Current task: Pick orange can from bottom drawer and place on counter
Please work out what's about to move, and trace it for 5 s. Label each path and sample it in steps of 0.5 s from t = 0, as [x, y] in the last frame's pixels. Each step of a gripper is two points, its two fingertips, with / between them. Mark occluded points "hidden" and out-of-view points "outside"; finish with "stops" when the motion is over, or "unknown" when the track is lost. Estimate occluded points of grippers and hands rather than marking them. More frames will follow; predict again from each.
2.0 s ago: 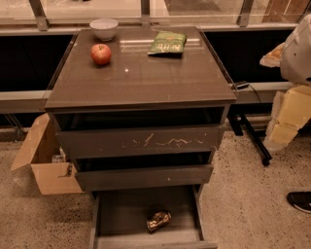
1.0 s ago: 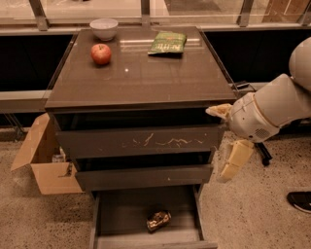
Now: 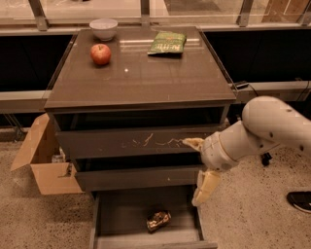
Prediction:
robot gripper: [183, 141]/[195, 204] [171, 161]/[181, 220] [165, 173]/[174, 228] [163, 181]/[171, 231] [160, 189]/[168, 235] [158, 196]/[167, 237] [156, 198]/[166, 238] [155, 200]/[164, 238] [154, 201]/[163, 238] [154, 210]/[157, 234] [154, 213]/[156, 231]

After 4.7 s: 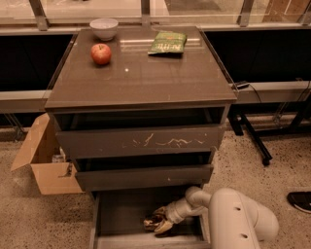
orange can: [155, 222] [156, 219] [159, 208] [158, 209] [156, 210] [156, 209] [155, 207] [154, 201] [151, 180] [150, 159] [153, 146]
robot gripper: [154, 213]/[155, 232] [155, 210]/[157, 227] [158, 198]/[159, 216] [156, 199]/[159, 218] [155, 201]/[158, 220] [153, 198]/[158, 219] [151, 195]/[158, 218] [149, 188]/[157, 212] [145, 165]/[155, 192] [143, 143]/[154, 172] [146, 132]/[155, 160]

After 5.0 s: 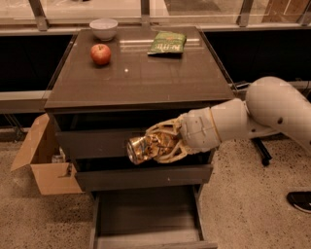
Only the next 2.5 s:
orange can: [153, 146] [161, 108] [167, 72] [168, 63] [170, 63] [173, 69]
robot gripper: [146, 132]/[155, 160] [157, 94]/[164, 123] [166, 59]/[168, 88] [170, 50]/[168, 76] [171, 49]/[168, 76] [170, 53]/[167, 83]

